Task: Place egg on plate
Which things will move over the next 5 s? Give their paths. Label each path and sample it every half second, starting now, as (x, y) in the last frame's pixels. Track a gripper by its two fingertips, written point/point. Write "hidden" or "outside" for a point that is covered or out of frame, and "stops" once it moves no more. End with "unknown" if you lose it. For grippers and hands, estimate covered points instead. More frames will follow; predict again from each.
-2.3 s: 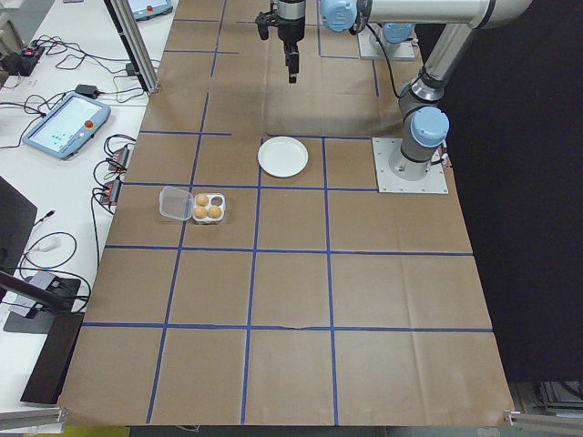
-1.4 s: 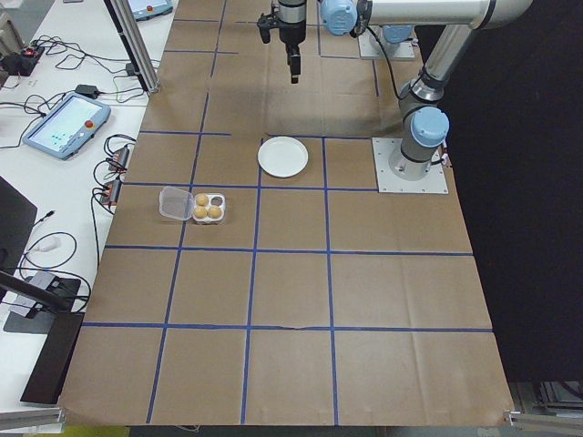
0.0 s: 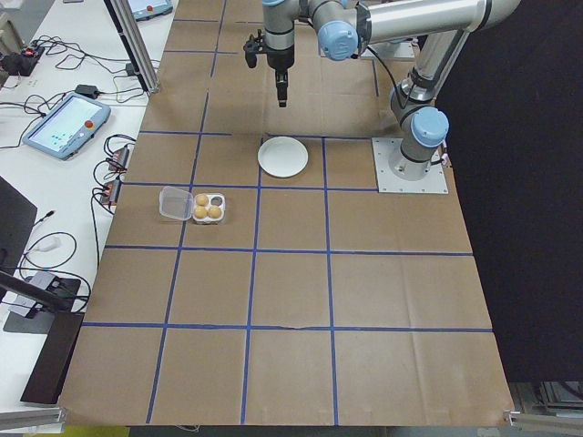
brown egg: (215, 212) (215, 212) (215, 212) (215, 212) (215, 212) (215, 212) (215, 212) (215, 212) (223, 203) (239, 185) (255, 166)
robot's left gripper: (283, 107)/(282, 88) (254, 152)/(257, 131) (217, 190)/(223, 168) (203, 215)/(210, 194) (209, 221)/(215, 201) (212, 221)/(218, 202) (215, 219)/(219, 206) (216, 217)/(218, 209) (216, 214)/(217, 210) (218, 207)/(219, 205) (247, 179)/(247, 177)

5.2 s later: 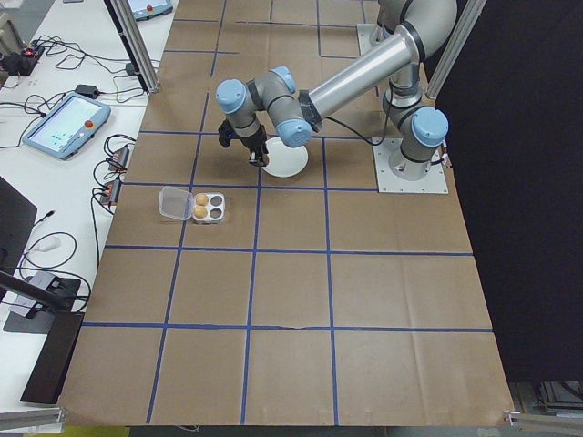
brown egg: (262, 158) (267, 153) (271, 148) (275, 143) hidden hidden hidden hidden hidden hidden hidden
robot's left gripper: (263, 163)/(264, 161) (283, 156)/(285, 137) (279, 159)/(283, 137) (248, 170)/(260, 150) (212, 186)/(235, 173) (189, 203)/(216, 197) (183, 212)/(209, 207) (185, 214)/(210, 208) (191, 214)/(211, 209) (202, 213)/(204, 212) (201, 211)/(201, 211)

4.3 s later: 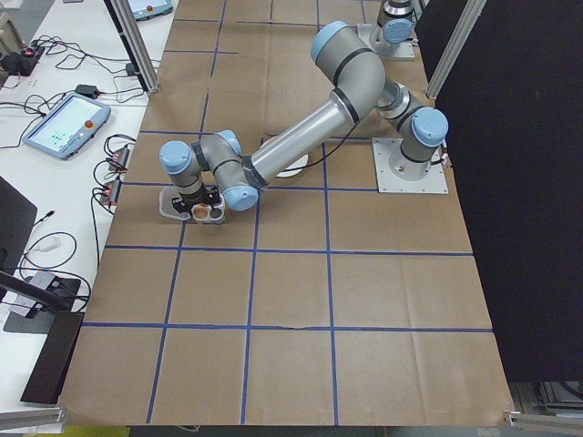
brown egg: (200, 212) (200, 205) (199, 197) (218, 185) (247, 170) (273, 157) (269, 158) (267, 159) stops
robot's left gripper: (200, 213)/(206, 211) (202, 212)/(202, 212) (198, 205)/(198, 205) (223, 175)/(223, 175) (261, 155)/(267, 151) (266, 158)/(284, 143) (256, 158)/(273, 142) (218, 168)/(239, 154) (193, 192)/(215, 178) (189, 202)/(211, 188) (194, 204)/(213, 191)

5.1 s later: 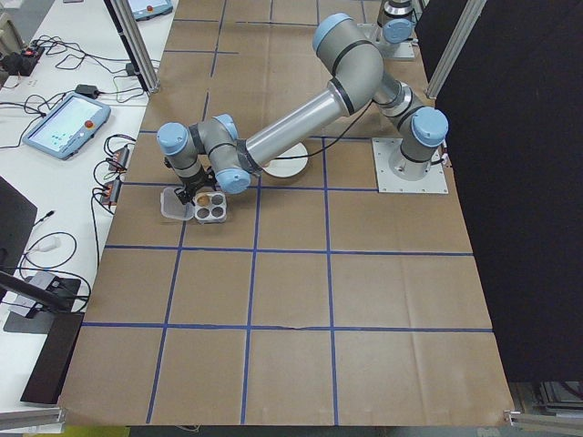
brown egg: (203, 199) (204, 199) (211, 190) (220, 180) (229, 169) (250, 164) (271, 159) (283, 157) (278, 162) (273, 167) (273, 167)
robot's left gripper: (194, 204)/(214, 191) (199, 204)/(212, 195) (206, 200)/(206, 200) (204, 195)/(204, 195) (229, 173)/(229, 173) (276, 151)/(276, 151) (282, 151)/(291, 138) (277, 155)/(290, 135) (269, 144)/(281, 124) (270, 107)/(277, 88) (283, 77)/(284, 58)

